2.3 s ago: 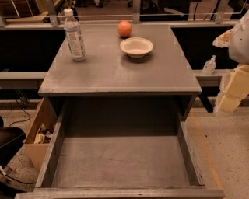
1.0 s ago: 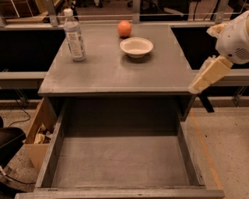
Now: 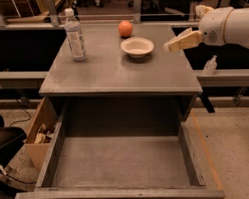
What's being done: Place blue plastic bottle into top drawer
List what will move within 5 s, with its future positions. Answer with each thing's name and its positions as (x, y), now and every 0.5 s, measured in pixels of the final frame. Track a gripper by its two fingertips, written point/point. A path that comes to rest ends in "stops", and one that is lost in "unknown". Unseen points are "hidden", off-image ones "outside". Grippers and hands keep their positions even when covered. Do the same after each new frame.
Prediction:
robot gripper: (165, 48)/(174, 40) (164, 49)/(172, 42) (159, 50)/(167, 43) (135, 48)/(145, 41) (114, 40)/(124, 33) (98, 33)/(108, 27) (87, 30)/(95, 25) (76, 30)/(85, 25) (66, 31)/(75, 26) (62, 35)/(72, 28) (62, 35)/(69, 29)

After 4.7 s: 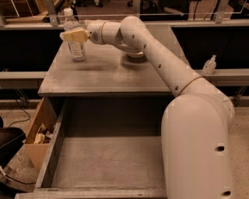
clear plastic water bottle: (75, 37) (75, 37) (74, 37) (74, 35) (77, 29) (86, 21) (89, 28) (85, 60) (108, 85) (130, 101) (133, 108)
robot gripper: (61, 37)/(71, 29) (63, 34)/(68, 28) (62, 33)/(67, 28) (62, 31)/(67, 27) (65, 25)/(70, 21) (70, 15)/(75, 11) (71, 23)/(76, 18) (68, 60)/(73, 53) (93, 85)/(98, 78) (117, 101)/(122, 94) (122, 109)/(127, 103)

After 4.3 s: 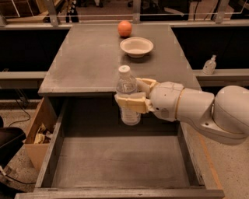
clear plastic water bottle: (128, 98) (132, 106) (135, 114) (137, 120) (136, 124) (138, 127) (140, 132) (141, 137) (140, 138) stops
robot gripper: (116, 98)/(121, 91) (121, 106)/(125, 100) (125, 115)/(130, 108) (128, 121)/(133, 115) (128, 124)/(132, 118) (130, 129)/(134, 123) (132, 134)/(136, 128) (133, 139)/(137, 132) (132, 140)/(136, 133) stops

